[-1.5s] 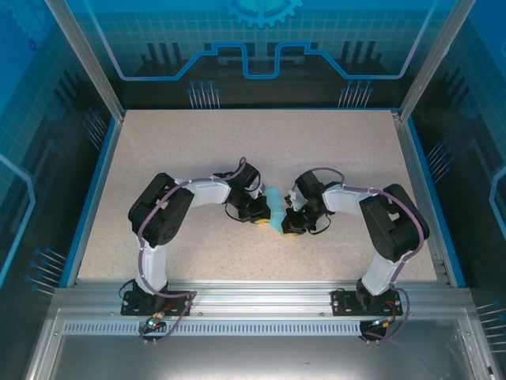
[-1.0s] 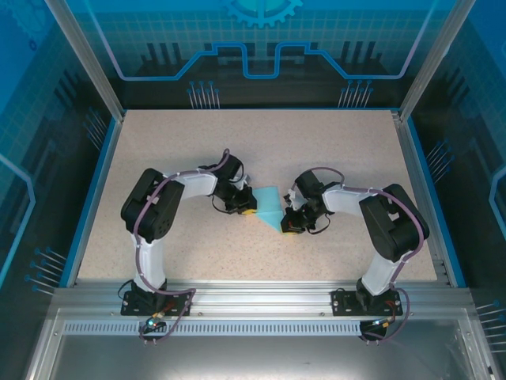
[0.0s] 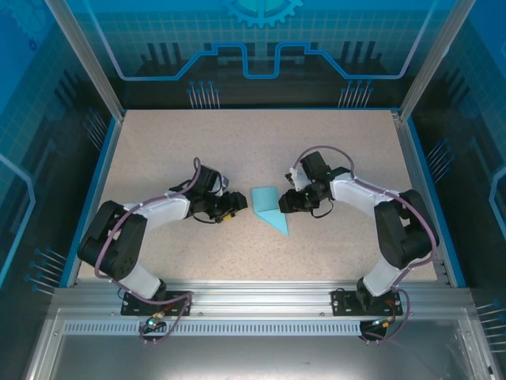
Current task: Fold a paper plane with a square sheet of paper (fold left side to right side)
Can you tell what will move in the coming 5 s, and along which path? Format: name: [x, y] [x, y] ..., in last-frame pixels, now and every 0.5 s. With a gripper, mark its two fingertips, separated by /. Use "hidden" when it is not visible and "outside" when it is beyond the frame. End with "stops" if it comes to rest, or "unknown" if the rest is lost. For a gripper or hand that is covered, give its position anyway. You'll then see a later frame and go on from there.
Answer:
robot's left gripper: [234, 215]/[246, 208] [250, 213]/[262, 206] [259, 207]/[265, 204] [261, 207]/[265, 204] [262, 202]/[266, 200] [262, 203]/[266, 201] [258, 201]/[267, 197] [242, 187]/[255, 181] [251, 212]/[259, 208] [264, 209]/[271, 205] [264, 211]/[272, 207]
robot's right gripper: [281, 210]/[289, 209] [284, 214]/[291, 214] [286, 213]/[293, 213] [283, 218]/[294, 213] [273, 231]/[284, 221] [274, 227]/[283, 220] [278, 225]/[280, 222] [277, 225]/[278, 224] [282, 223]/[283, 223] stops

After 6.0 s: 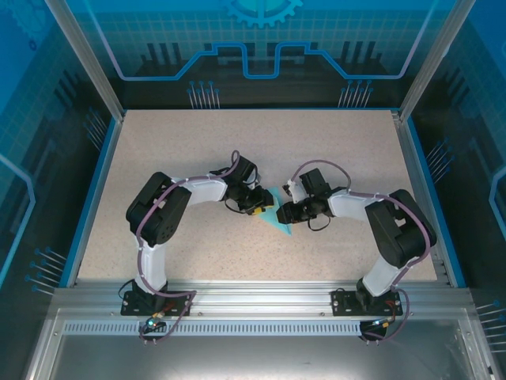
robot's right gripper: [277, 218]/[284, 217] [278, 218]/[279, 218] [278, 218]/[279, 218] [277, 219]/[279, 219] [279, 212]/[284, 212] [279, 211]/[283, 211] [281, 209]/[282, 209] stops

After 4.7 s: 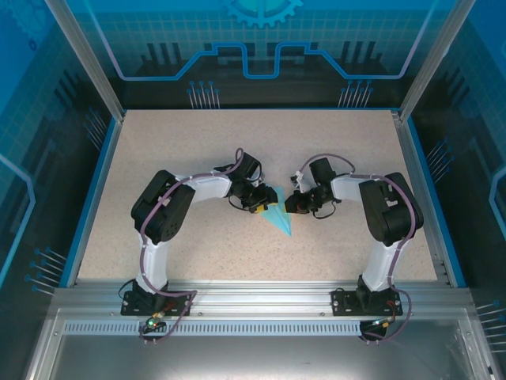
robot's left gripper: [266, 209]/[275, 205] [265, 209]/[275, 205] [277, 200]/[283, 197] [276, 204]/[282, 201] [276, 204]/[282, 201] [276, 204]/[282, 201] [276, 204]/[282, 201] [276, 204]/[282, 201] [276, 204]/[282, 201] [275, 204]/[281, 201] [263, 190]/[269, 186]
robot's right gripper: [284, 211]/[285, 211] [284, 211]/[286, 211] [285, 211]/[286, 211] [284, 211]/[286, 211] [289, 205]/[293, 205] [279, 221]/[283, 221] [283, 229]/[287, 229] [288, 236]/[291, 236] [287, 226]/[290, 226] [282, 225]/[284, 226] [283, 226]/[285, 226]

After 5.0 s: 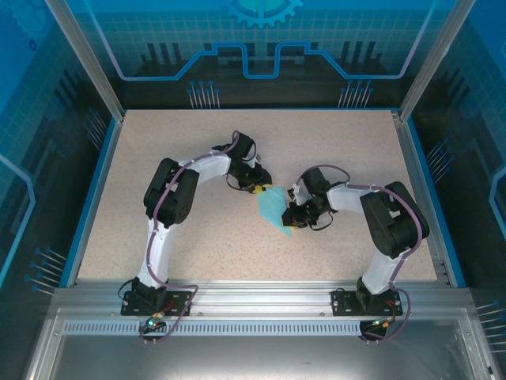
robot's left gripper: [263, 190]/[269, 187] [249, 183]/[256, 180] [273, 200]/[280, 198] [271, 197]/[277, 195] stops
robot's right gripper: [283, 226]/[285, 226] [283, 226]/[284, 226] [284, 225]/[284, 226] [285, 226]/[286, 226] [283, 217]/[283, 217] [273, 210]/[273, 210] [273, 206]/[273, 206] [275, 210]/[275, 210] [281, 219]/[281, 219] [289, 229]/[289, 229] [297, 239]/[297, 239]

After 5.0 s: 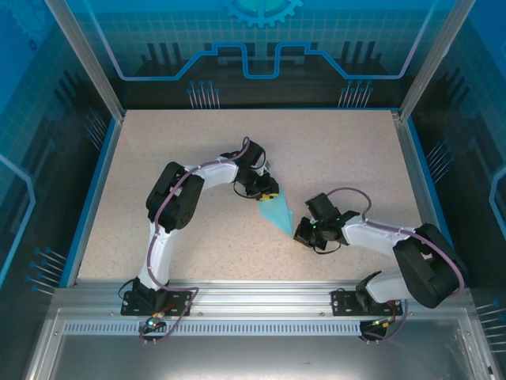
light blue paper: [275, 207] [275, 206] [275, 206] [276, 207] [277, 203] [282, 164] [283, 161] [289, 165] [287, 180] [282, 196] [281, 203]
robot's left gripper: [271, 198]/[276, 196] [271, 182]/[281, 178] [257, 190]/[268, 184] [273, 196]/[279, 192] [279, 183]/[280, 182] [281, 146]/[282, 146] [283, 143]/[284, 142] [270, 151]/[280, 146] [215, 166]/[233, 162] [196, 169]/[217, 164] [206, 175]/[228, 170]
robot's right gripper: [297, 239]/[297, 239] [300, 224]/[314, 227] [293, 216]/[315, 217] [292, 216]/[313, 217] [305, 202]/[317, 210] [303, 184]/[307, 189] [286, 178]/[288, 182] [292, 184]/[293, 184] [304, 201]/[306, 200] [297, 206]/[299, 202] [274, 232]/[291, 209]

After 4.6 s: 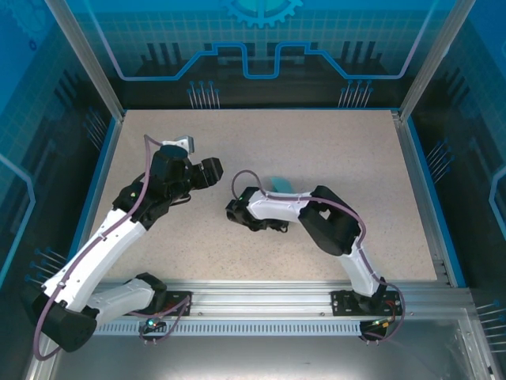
light blue paper: [281, 199] [281, 204] [282, 207] [284, 207] [285, 208] [284, 208] [286, 209] [287, 212] [284, 216] stops
robot's left gripper: [196, 169]/[217, 164] [214, 179]/[235, 174] [260, 205]/[276, 199] [274, 200]/[281, 197] [275, 202]/[276, 202] [278, 198]/[278, 198] [271, 197]/[276, 196] [261, 192]/[275, 198] [272, 228]/[288, 239] [272, 225]/[287, 235] [272, 227]/[283, 236]
robot's right gripper: [293, 212]/[296, 204] [275, 227]/[296, 206] [302, 207]/[320, 207] [303, 206]/[316, 210] [300, 198]/[309, 202] [293, 197]/[299, 200] [296, 199]/[296, 199] [298, 201]/[298, 201] [295, 206]/[295, 206] stops

